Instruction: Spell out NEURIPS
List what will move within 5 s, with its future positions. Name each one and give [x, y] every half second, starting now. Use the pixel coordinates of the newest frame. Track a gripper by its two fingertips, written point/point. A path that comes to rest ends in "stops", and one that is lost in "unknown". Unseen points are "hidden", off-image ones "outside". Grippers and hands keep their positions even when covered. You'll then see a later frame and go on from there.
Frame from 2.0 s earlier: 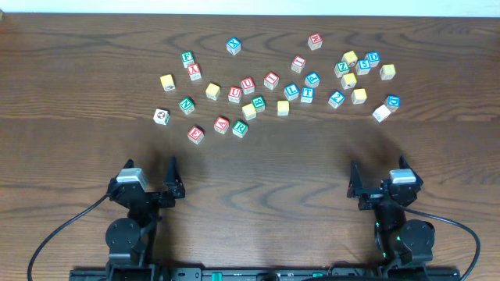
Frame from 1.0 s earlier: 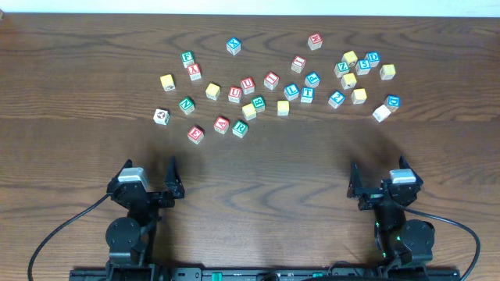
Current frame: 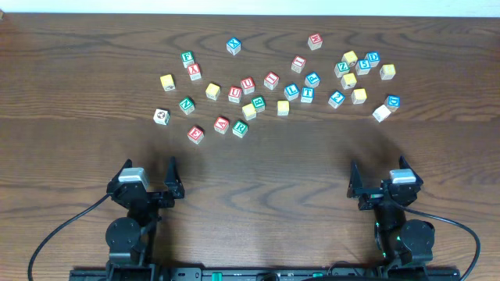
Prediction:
left gripper: [130, 159]/[173, 156] [115, 130]/[164, 128] [126, 110]/[169, 116] [152, 96]/[183, 114] [160, 91]/[187, 112] [163, 88]/[188, 108] [166, 86]/[190, 107] [168, 86]/[191, 106] [171, 88]/[191, 107] [174, 93]/[191, 108] [175, 94]/[191, 109]

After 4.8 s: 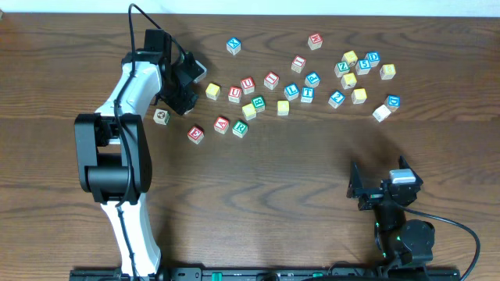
left gripper: [175, 94]/[191, 108] [176, 94]/[191, 109] [177, 96]/[192, 111] [177, 98]/[192, 112] [178, 98]/[193, 112] [179, 99]/[192, 112] [181, 101]/[191, 110] [179, 93]/[189, 102] [182, 98]/[193, 105] [193, 124]/[206, 128] [205, 151]/[219, 151]

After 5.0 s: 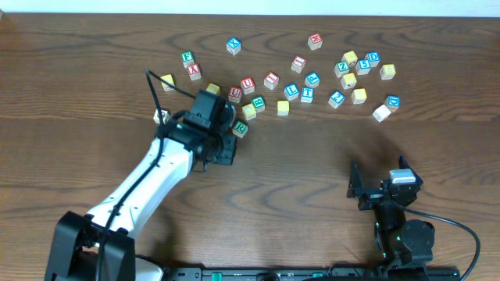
left gripper: [205, 151]/[219, 151] [204, 155]/[218, 156] [204, 160]/[218, 160] [204, 163]/[217, 163] [204, 163]/[217, 163] [204, 163]/[217, 163] [203, 162]/[220, 162] [200, 154]/[220, 154] [191, 148]/[216, 148] [188, 145]/[215, 150] [187, 142]/[216, 154]

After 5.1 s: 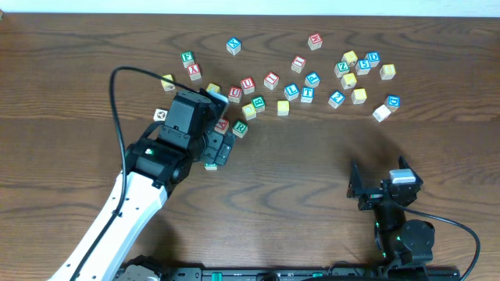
left gripper: [187, 141]/[216, 155] [185, 135]/[212, 150] [183, 129]/[208, 146] [180, 123]/[203, 142] [184, 126]/[202, 141] [187, 128]/[202, 140] [190, 130]/[200, 139] [191, 130]/[200, 139] [191, 130]/[200, 139] [188, 117]/[199, 126] [196, 133]/[208, 138]

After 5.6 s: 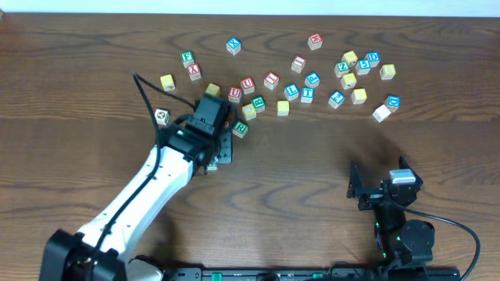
left gripper: [205, 152]/[220, 152] [213, 155]/[227, 155] [220, 158]/[234, 158] [220, 160]/[234, 160] stops

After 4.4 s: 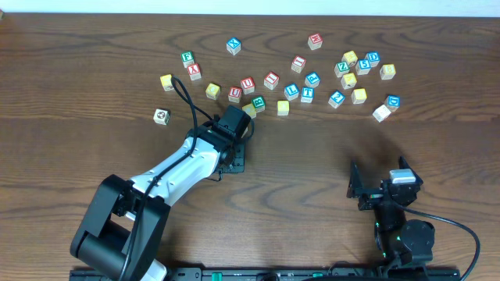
left gripper: [220, 163]/[233, 163] [220, 164]/[233, 164] [220, 164]/[233, 164] [217, 161]/[235, 161] [213, 149]/[234, 149] [210, 141]/[233, 141] [214, 133]/[238, 133] [230, 103]/[257, 103] [235, 88]/[263, 89] [231, 91]/[255, 92] [226, 94]/[248, 95]

